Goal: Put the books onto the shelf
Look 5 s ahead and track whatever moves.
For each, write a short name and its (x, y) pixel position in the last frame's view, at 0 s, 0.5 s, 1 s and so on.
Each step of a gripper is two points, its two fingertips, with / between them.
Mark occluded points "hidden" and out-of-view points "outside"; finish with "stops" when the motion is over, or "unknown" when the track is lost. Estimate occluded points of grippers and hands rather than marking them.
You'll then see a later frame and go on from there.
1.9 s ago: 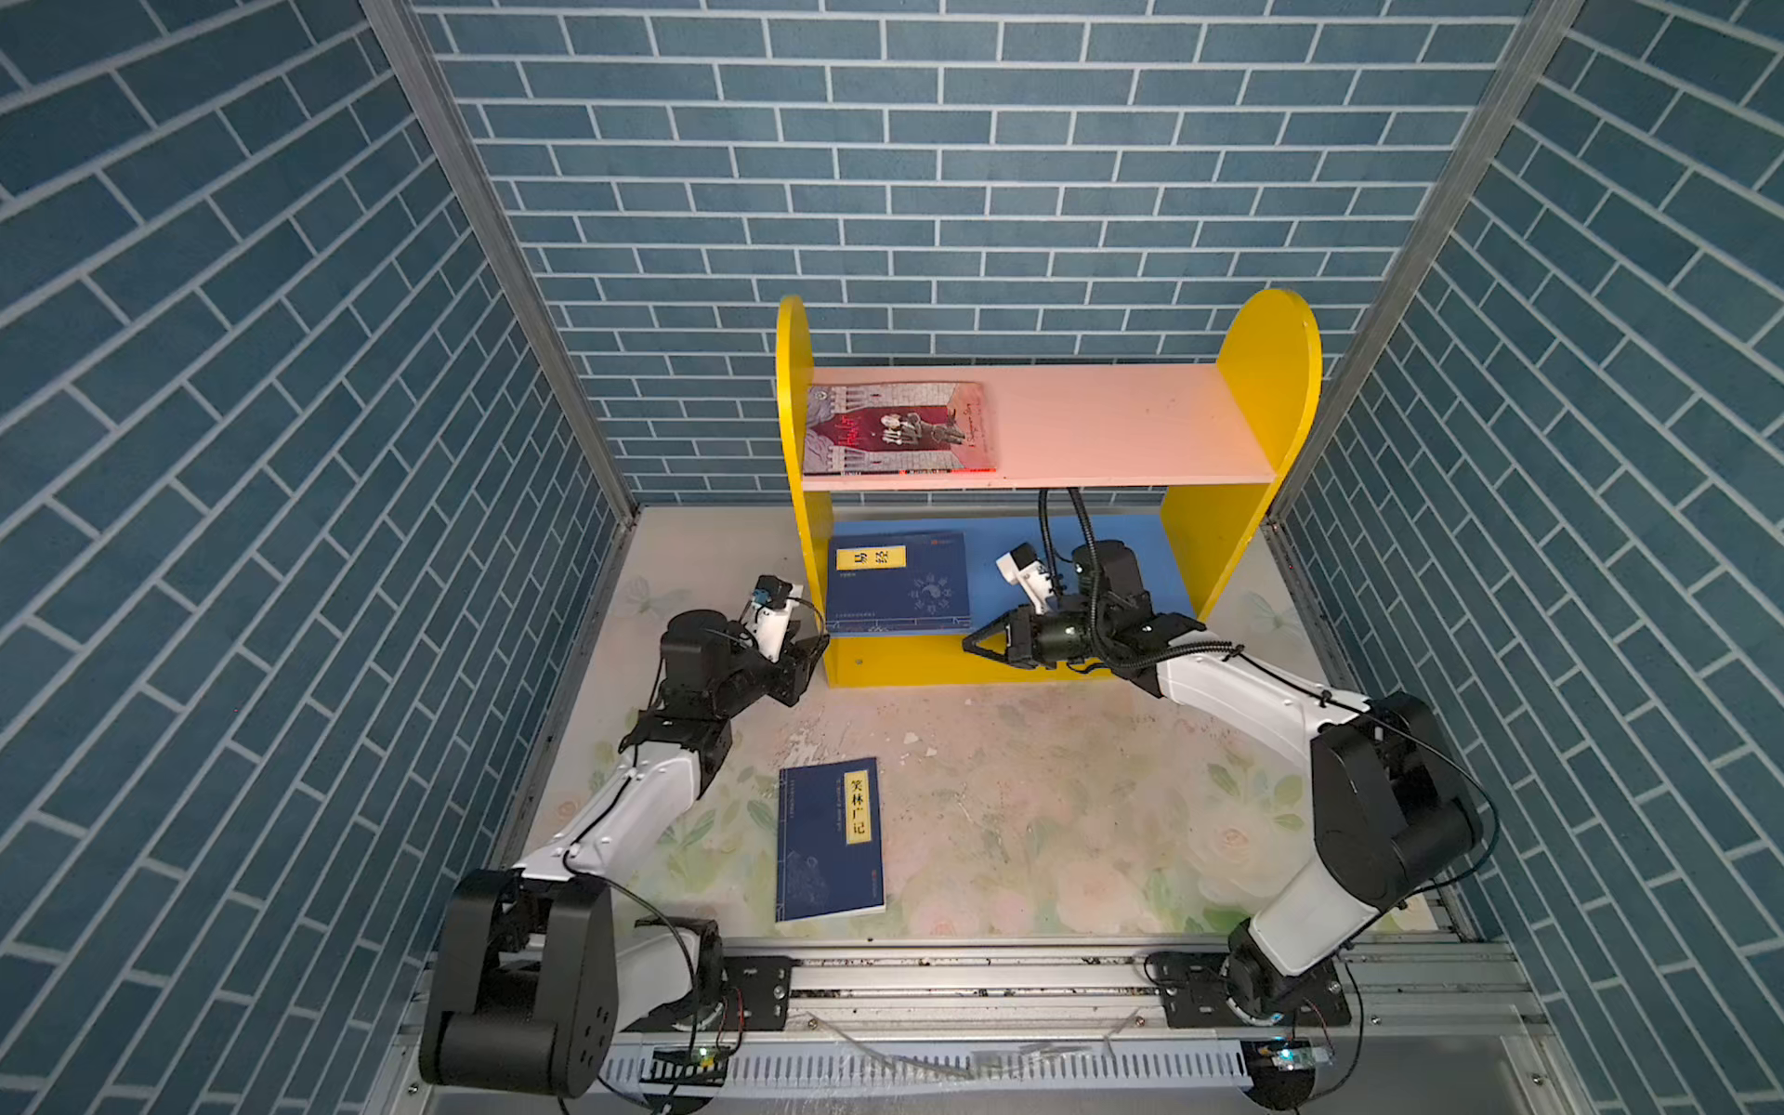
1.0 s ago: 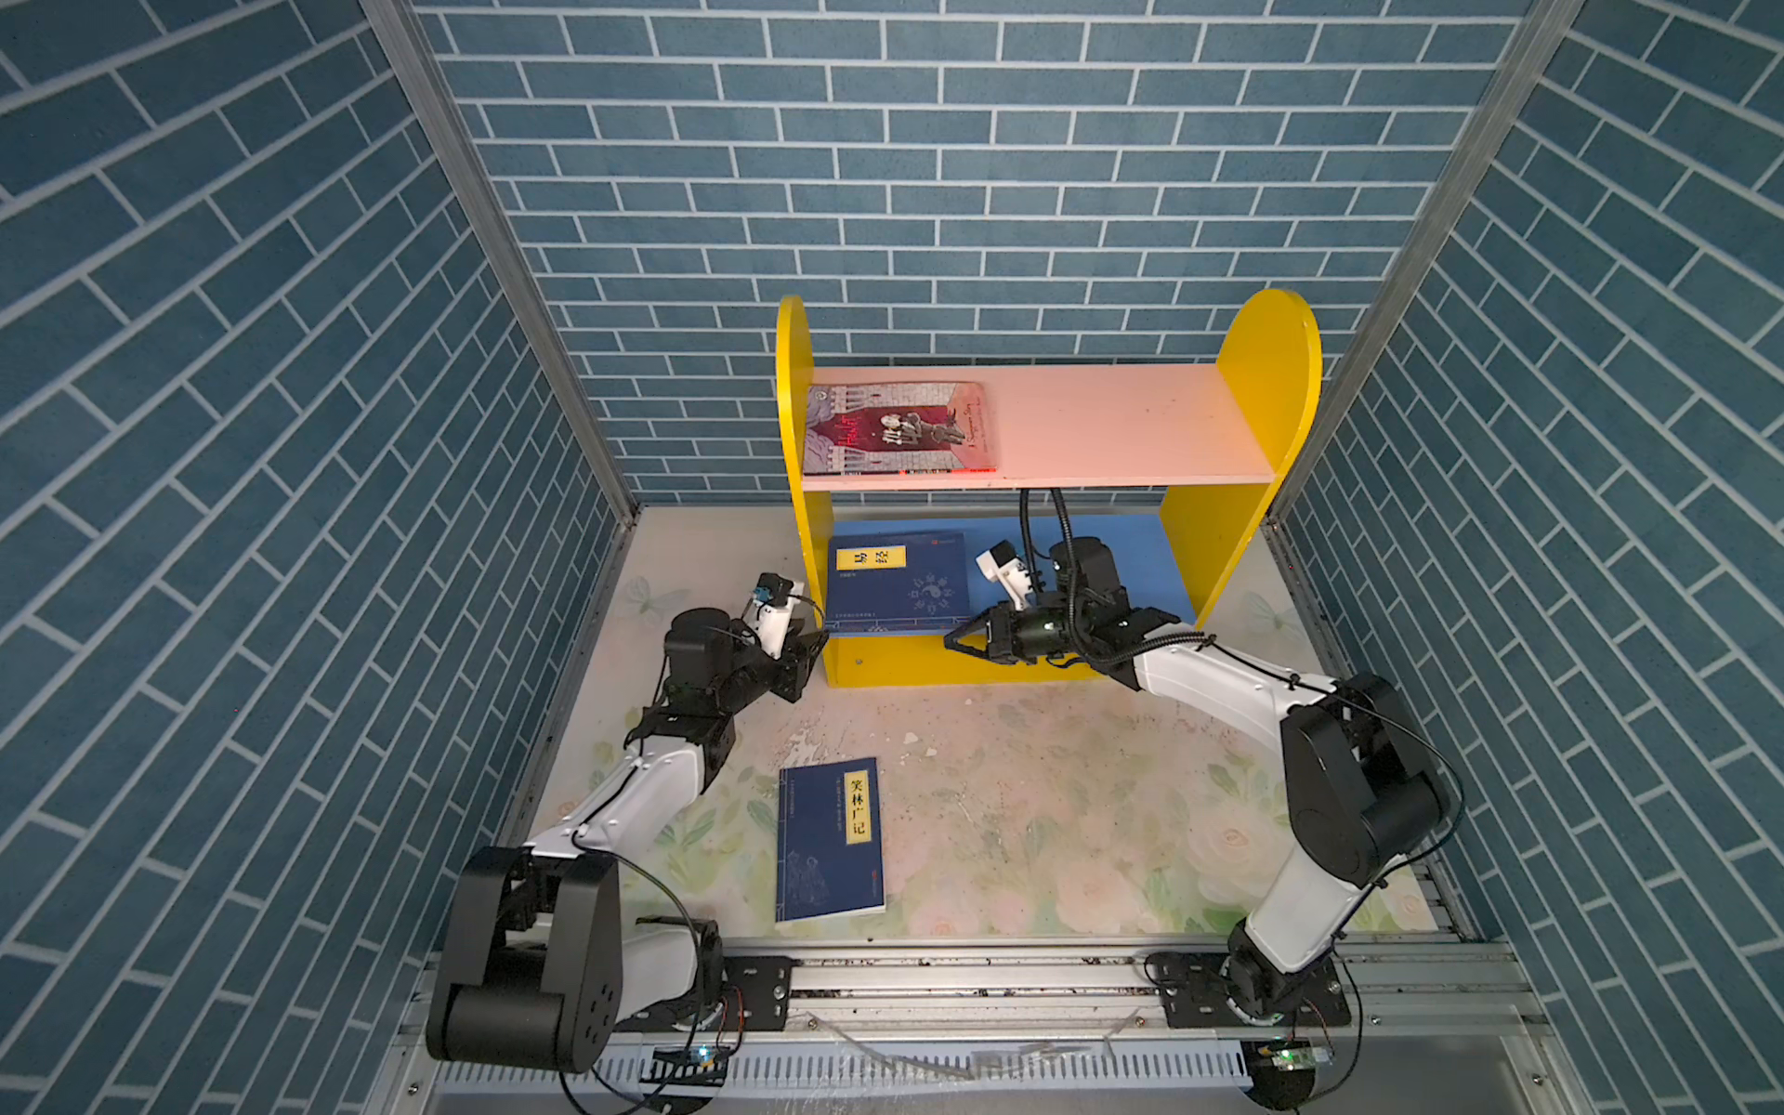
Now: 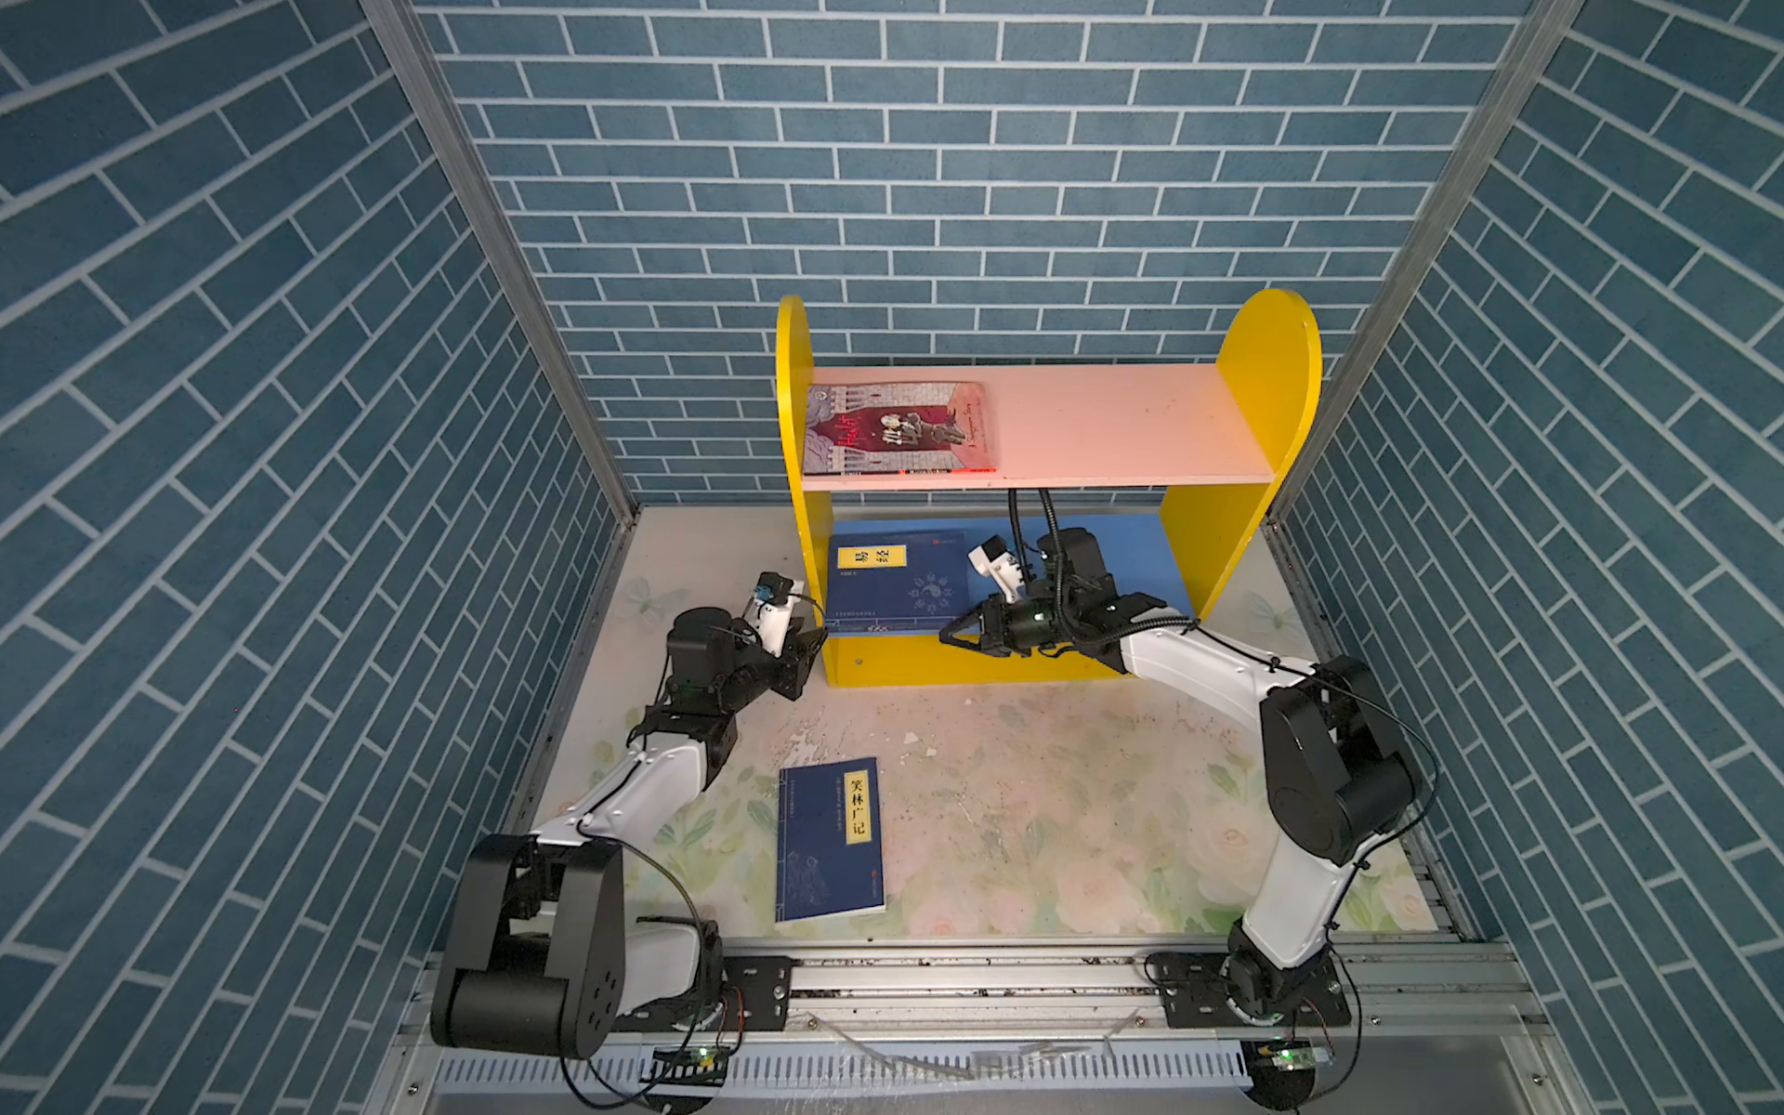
dark blue book with yellow label: (831, 839) (831, 839) (831, 839) (831, 839) (831, 839) (831, 839) (831, 839) (831, 839) (837, 837) (857, 830) (887, 820)
robot's left gripper: (804, 621)/(825, 632) (804, 621)/(825, 632) (803, 621)/(825, 631) (793, 632)/(817, 643) (771, 669)/(817, 680) (766, 750)/(810, 727) (760, 781)/(803, 754) (767, 796)/(810, 771) (787, 808)/(830, 787) (798, 804)/(839, 784) (825, 778)/(861, 768)
robot's right gripper: (940, 637)/(940, 637) (942, 638)/(942, 638) (941, 638)/(942, 638) (948, 647)/(951, 648) (976, 707)/(986, 707) (924, 791)/(947, 788) (876, 800)/(899, 799) (869, 802)/(889, 803) (867, 801)/(879, 802) (885, 799)/(887, 799) (939, 777)/(946, 778)

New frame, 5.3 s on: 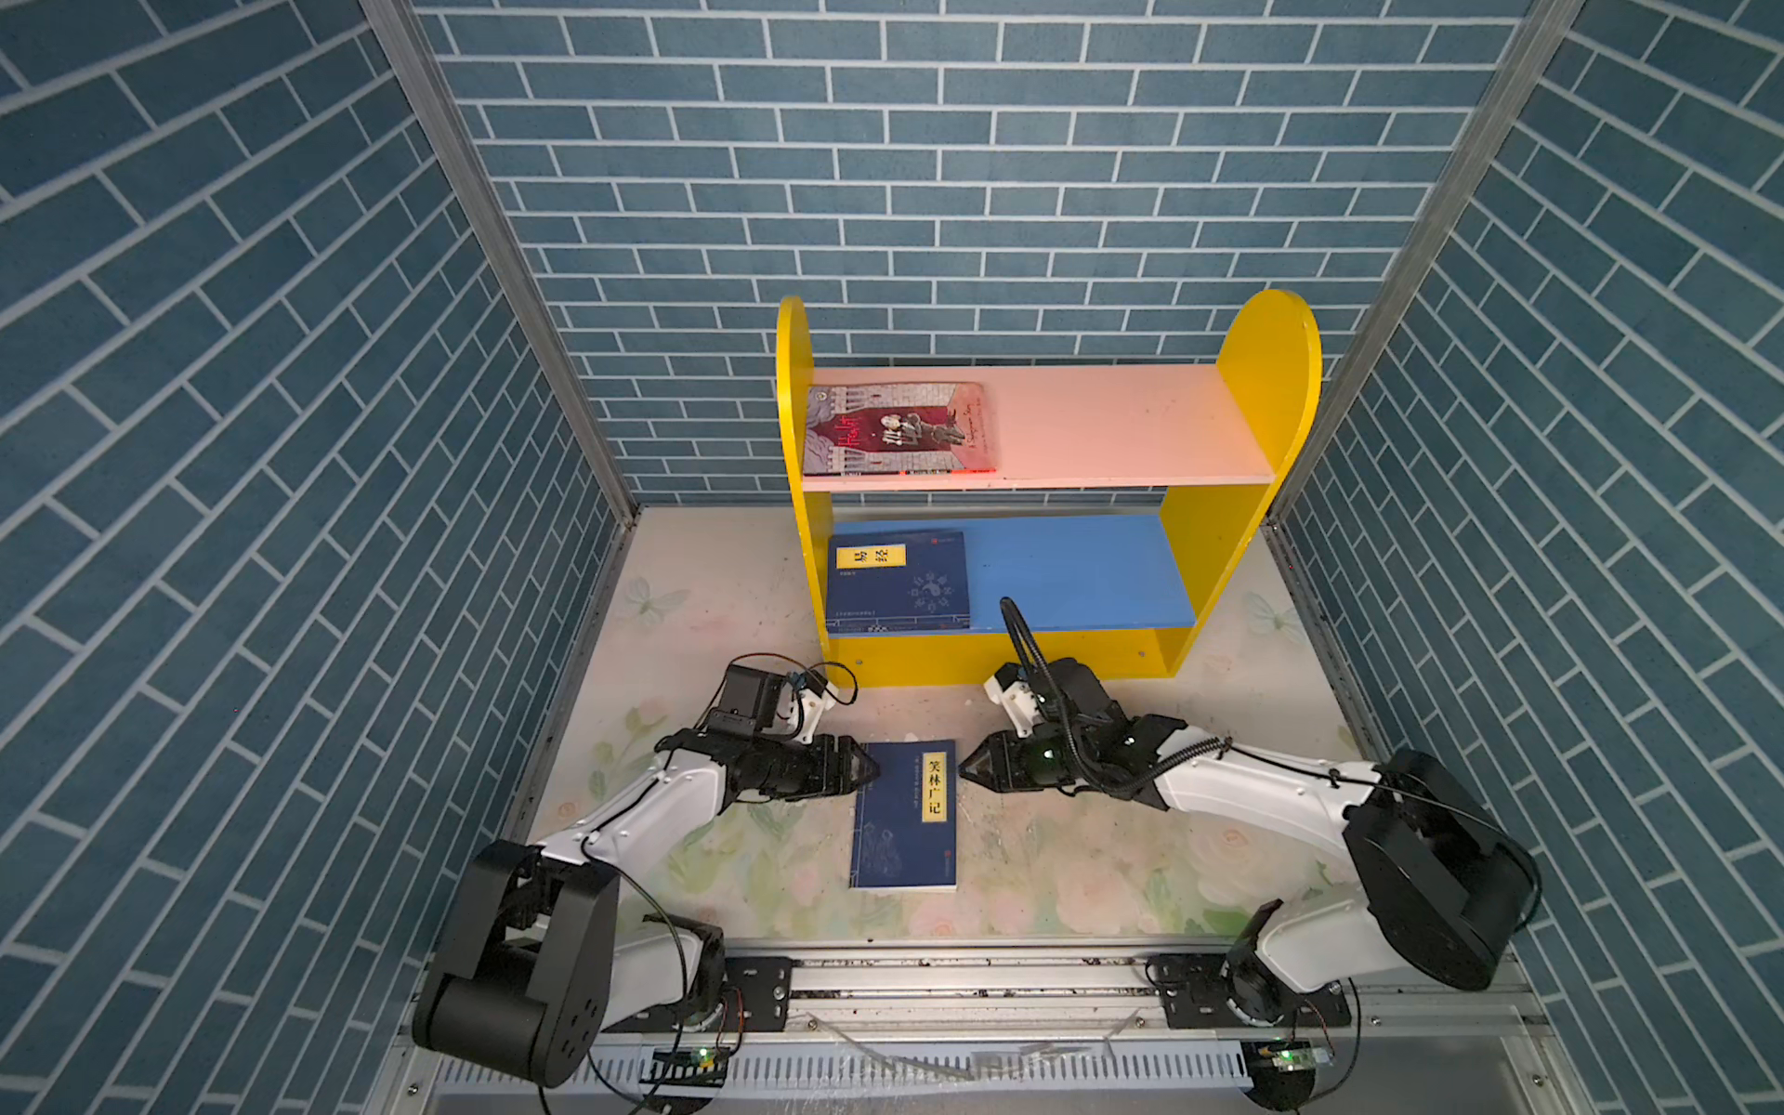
dark blue book with yellow label: (906, 814) (906, 814) (906, 814) (903, 808) (903, 814) (903, 812) (903, 814) (912, 808) (928, 805) (945, 803) (936, 792)
robot's left gripper: (843, 776)/(879, 771) (838, 800)/(877, 792) (849, 799)/(886, 790) (857, 799)/(890, 791) (856, 799)/(890, 792) (856, 800)/(890, 793) (853, 803)/(886, 795) (842, 761)/(875, 757) (830, 741)/(864, 737) (854, 740)/(877, 740) (878, 754)/(892, 751)
robot's right gripper: (961, 771)/(977, 770) (968, 801)/(986, 805) (953, 804)/(972, 810) (932, 791)/(949, 798) (933, 800)/(943, 804) (930, 793)/(937, 797) (928, 794)/(932, 795) (940, 789)/(943, 790) (956, 782)/(958, 783) (969, 773)/(971, 773) (966, 758)/(967, 758)

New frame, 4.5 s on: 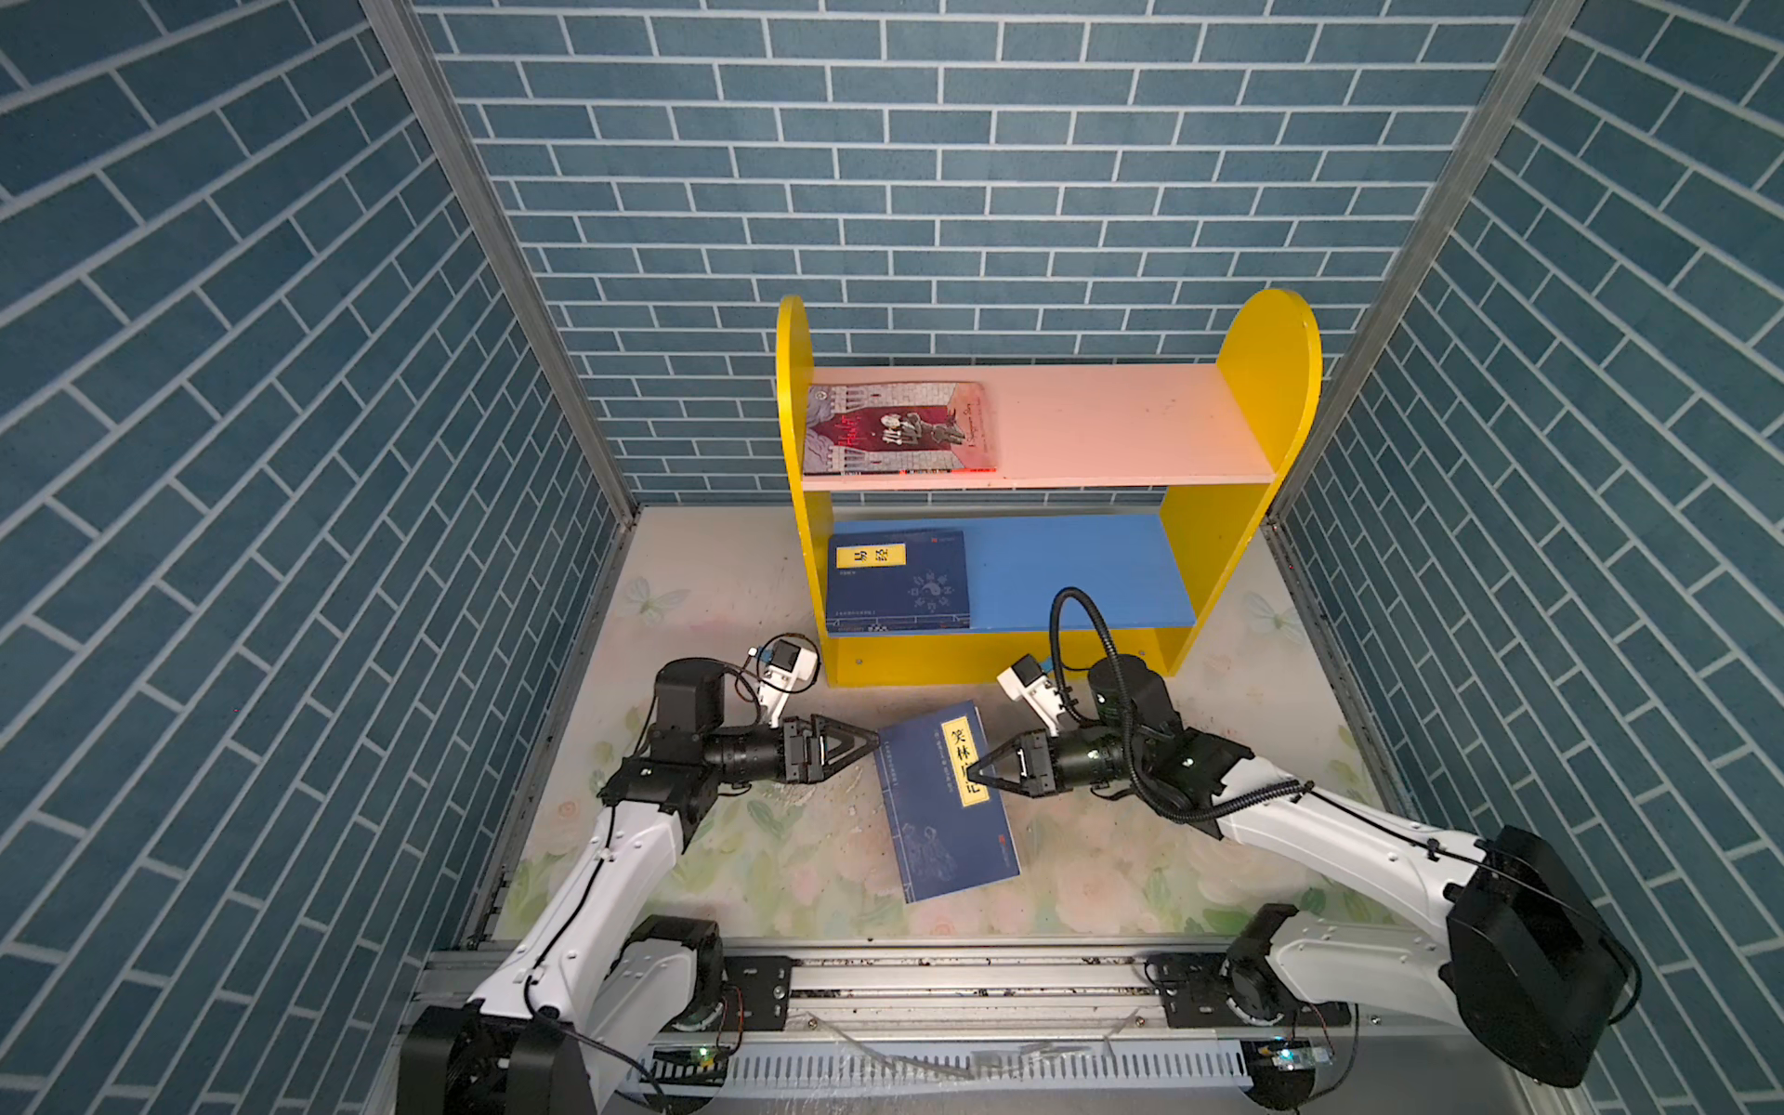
dark blue book with yellow label: (945, 803) (936, 792) (928, 783) (920, 756) (914, 702) (900, 661) (903, 642) (903, 643) (903, 643) (916, 658) (972, 694)
robot's left gripper: (854, 740)/(877, 740) (878, 754)/(892, 752) (891, 749)/(895, 748) (885, 713)/(887, 713) (884, 670)/(887, 672) (863, 635)/(865, 634) (863, 621)/(864, 619) (862, 617)/(864, 616) (862, 622)/(863, 621) (860, 667)/(868, 665) (869, 703)/(875, 711)
robot's right gripper: (969, 773)/(971, 773) (966, 758)/(967, 758) (950, 753)/(951, 753) (969, 718)/(977, 721) (1021, 724)/(1030, 726) (1005, 721)/(1009, 728) (975, 699)/(974, 705) (956, 678)/(951, 683) (933, 670)/(931, 673) (954, 669)/(954, 669) (1020, 703)/(1020, 703)

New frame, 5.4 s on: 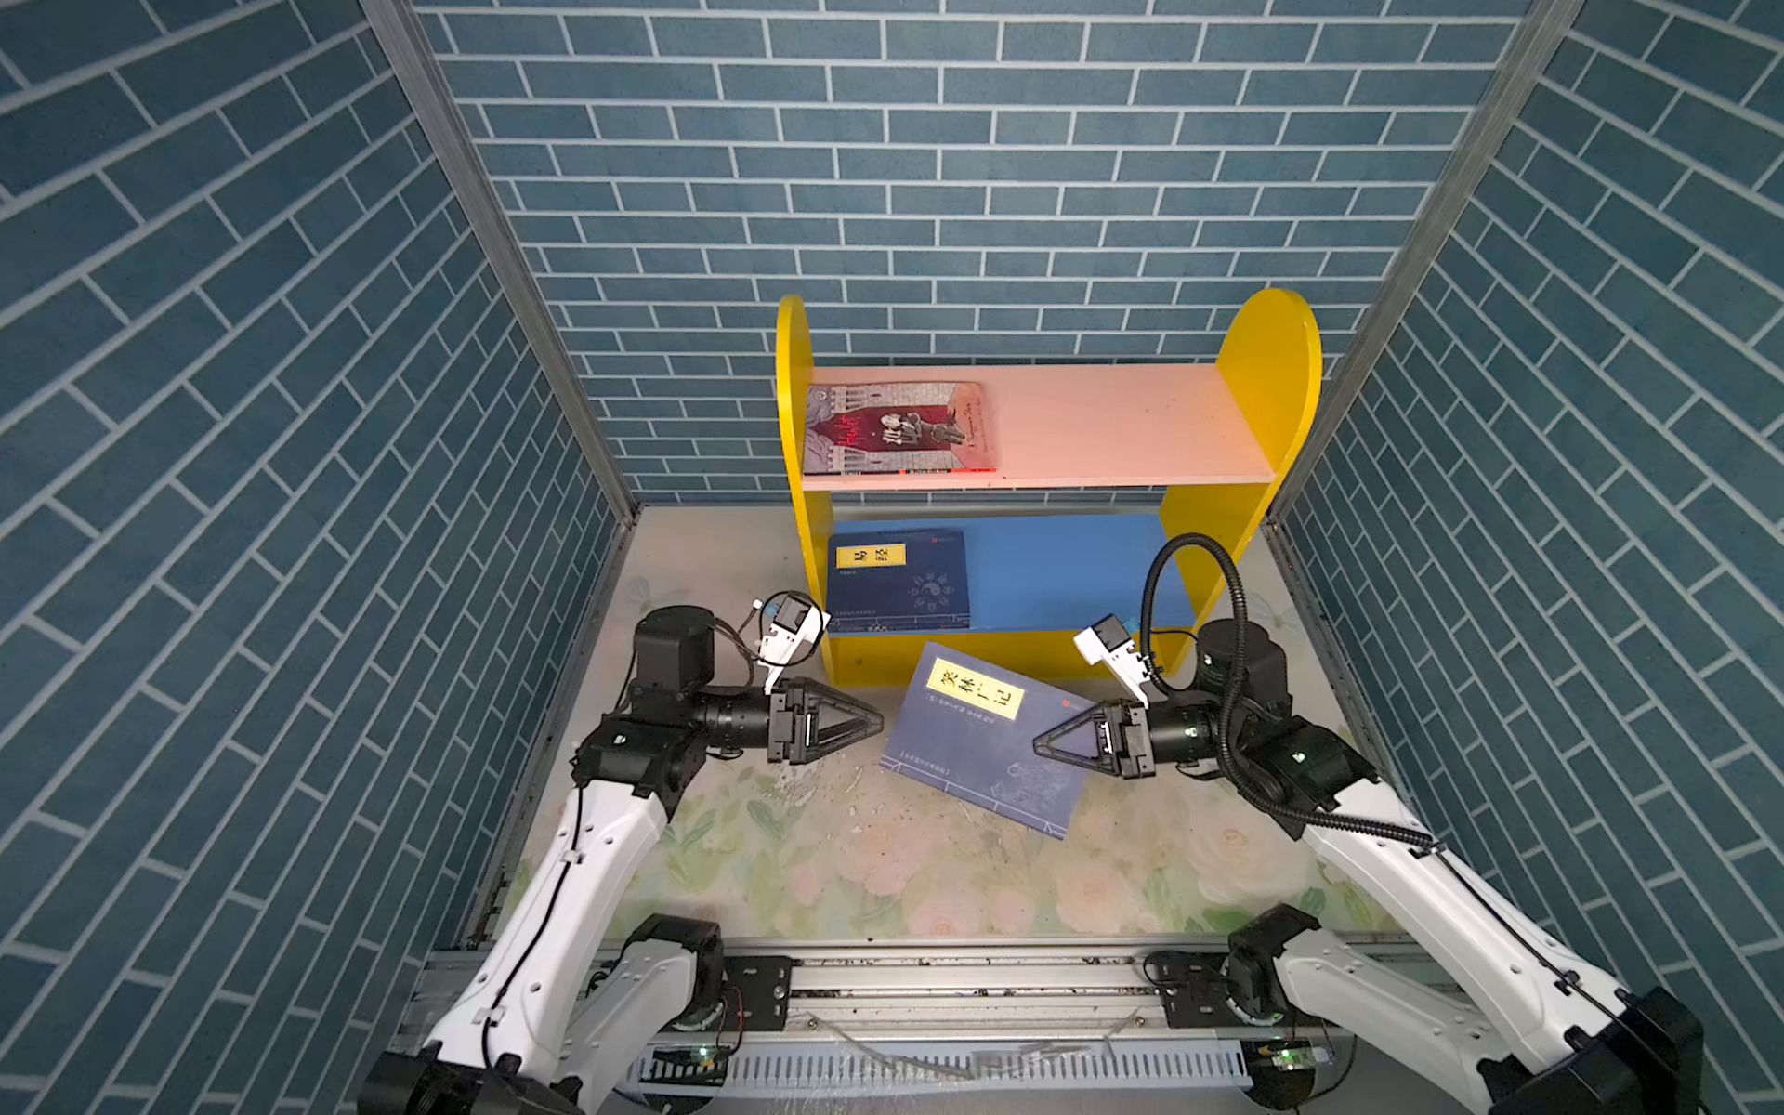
dark blue book with yellow label: (990, 739) (987, 744) (973, 739) (959, 725) (953, 711) (947, 689) (939, 672) (934, 666) (953, 622) (942, 588) (928, 580)
robot's left gripper: (876, 712)/(881, 722) (899, 727)/(903, 731) (912, 721)/(915, 720) (918, 724)/(919, 723) (909, 711)/(910, 711) (905, 691)/(906, 691) (897, 676)/(898, 676) (875, 679)/(883, 679) (844, 680)/(862, 689) stops
robot's right gripper: (1036, 744)/(1036, 744) (1032, 746)/(1032, 746) (1020, 739)/(1020, 739) (1006, 733)/(1006, 732) (1009, 738)/(1007, 735) (1001, 721)/(998, 719) (991, 715)/(990, 714) (984, 707)/(984, 707) (999, 660)/(1000, 661) (987, 620)/(988, 622) (969, 603)/(969, 605)

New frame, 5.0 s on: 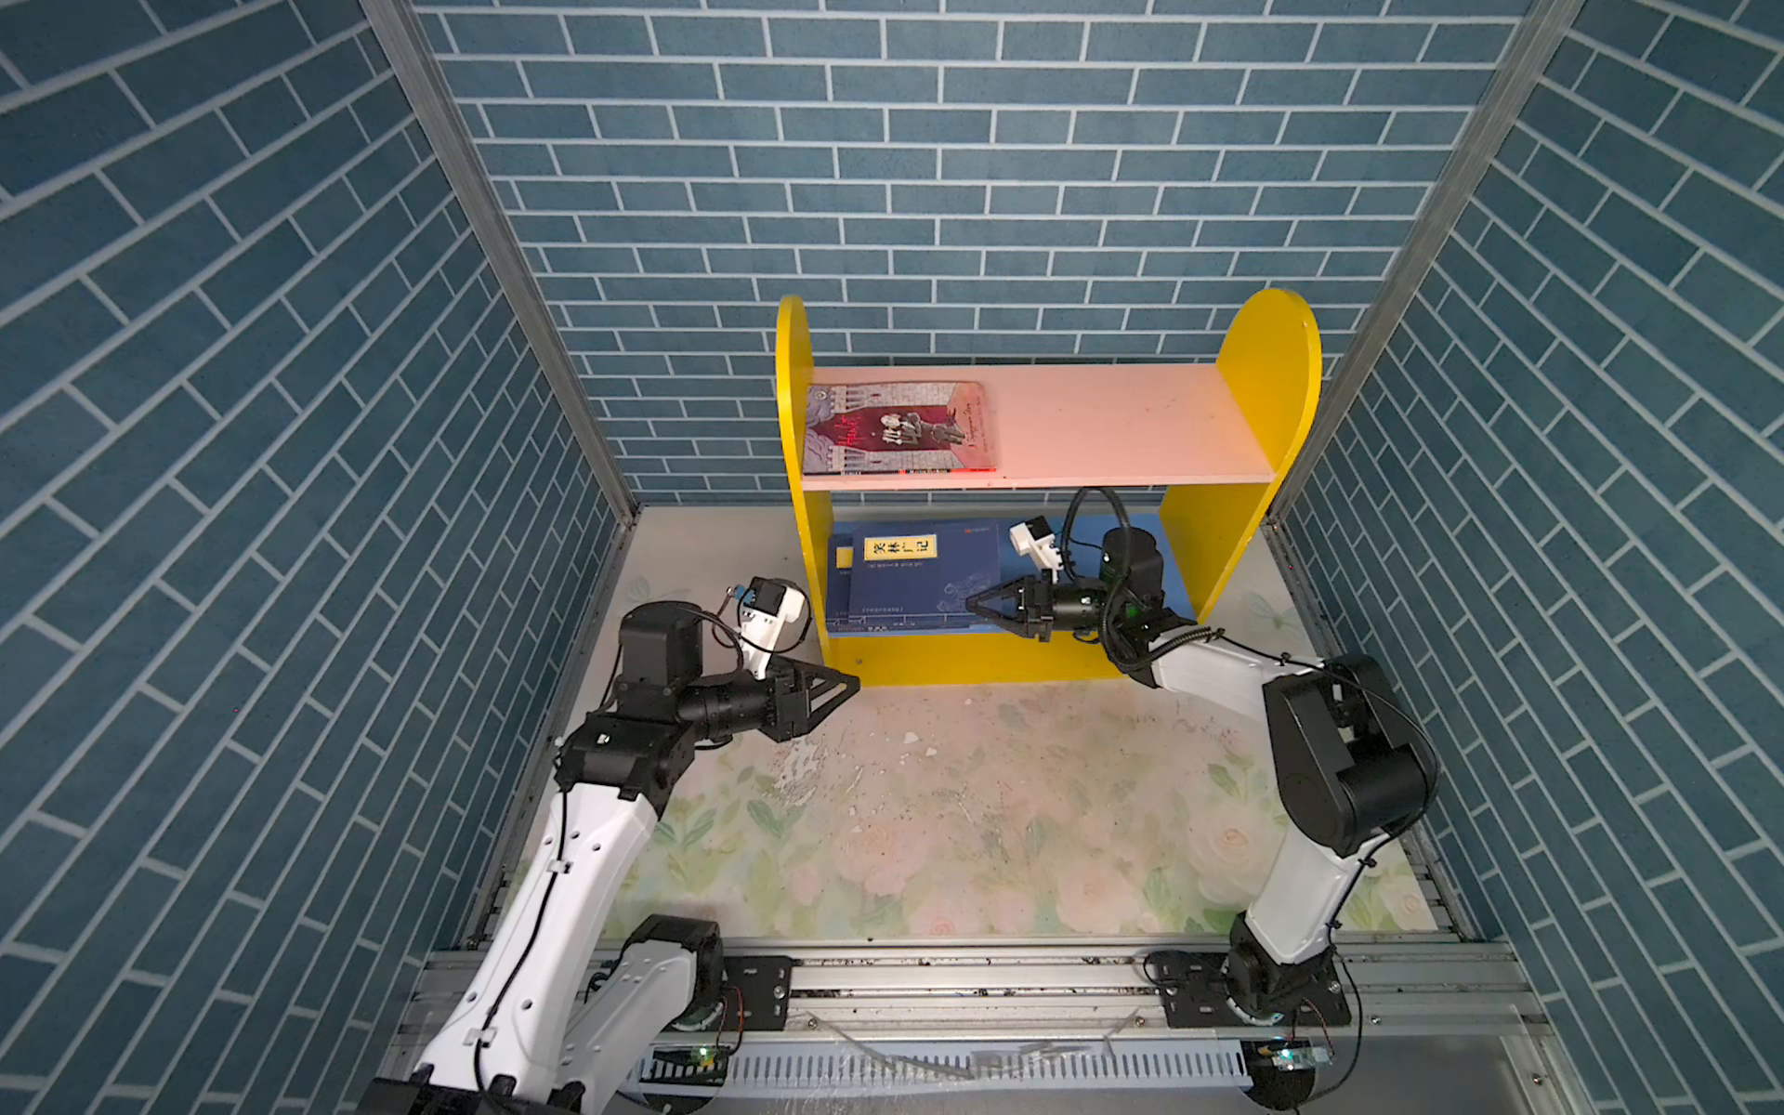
robot's left gripper: (840, 675)/(857, 683) (841, 666)/(859, 674) (841, 663)/(859, 671) (839, 661)/(858, 669) (825, 656)/(847, 663) (822, 653)/(844, 660) (822, 650)/(845, 657) (819, 643)/(842, 650) stops

